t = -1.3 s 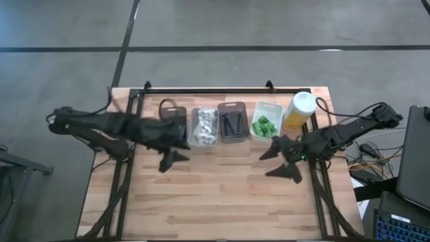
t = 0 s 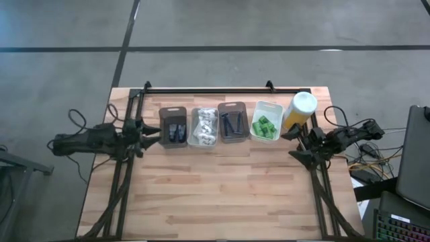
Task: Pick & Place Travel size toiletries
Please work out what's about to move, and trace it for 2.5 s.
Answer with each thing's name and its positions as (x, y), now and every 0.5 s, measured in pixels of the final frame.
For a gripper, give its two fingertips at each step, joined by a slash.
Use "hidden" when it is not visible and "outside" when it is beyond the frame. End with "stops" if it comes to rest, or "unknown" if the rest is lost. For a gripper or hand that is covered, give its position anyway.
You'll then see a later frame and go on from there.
robot's right gripper: (288, 152)/(280, 137) (282, 156)/(276, 140) (278, 159)/(273, 144) stops

